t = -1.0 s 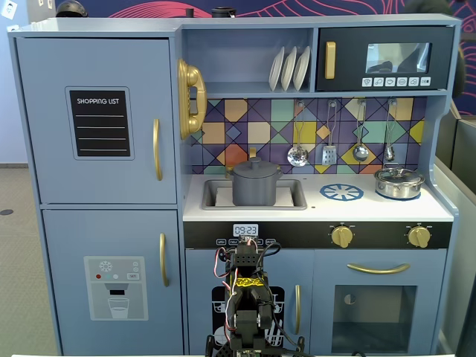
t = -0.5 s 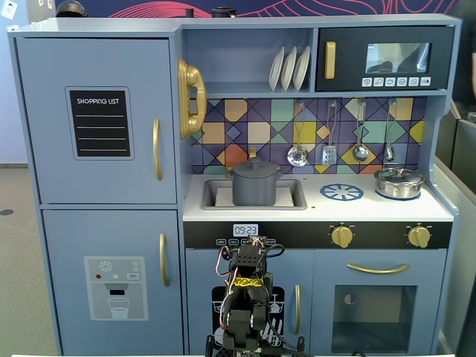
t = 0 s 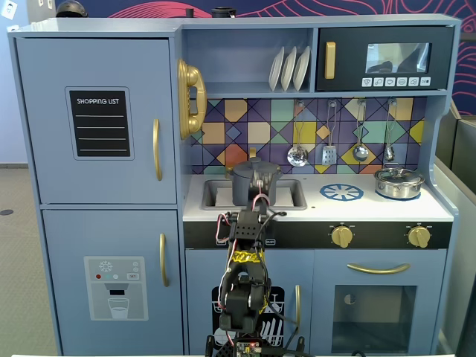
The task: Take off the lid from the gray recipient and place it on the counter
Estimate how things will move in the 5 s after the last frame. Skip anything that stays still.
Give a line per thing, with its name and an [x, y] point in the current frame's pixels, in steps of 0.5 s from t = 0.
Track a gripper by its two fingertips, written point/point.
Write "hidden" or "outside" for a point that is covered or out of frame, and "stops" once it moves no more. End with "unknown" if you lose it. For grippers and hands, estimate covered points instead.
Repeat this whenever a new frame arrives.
gray pot lid: [255, 167] [255, 167] [255, 167] [255, 167] [255, 167] [257, 160] [304, 163] [336, 188] [342, 202] stops
black robot gripper: [257, 213]/[263, 213] [252, 175]/[264, 174] [251, 169]/[264, 168] [250, 164]/[264, 163] [251, 163]/[260, 163] [252, 155]/[261, 155] [299, 159]/[306, 160] [331, 183]/[339, 185] [338, 196]/[347, 198] [337, 193]/[350, 197] [311, 197]/[321, 200]

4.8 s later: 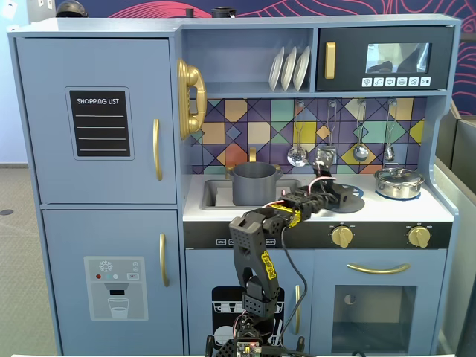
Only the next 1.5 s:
black robot gripper: [335, 186]/[347, 190] [274, 213]/[283, 216] [251, 268]/[255, 268] [247, 272]/[251, 272]

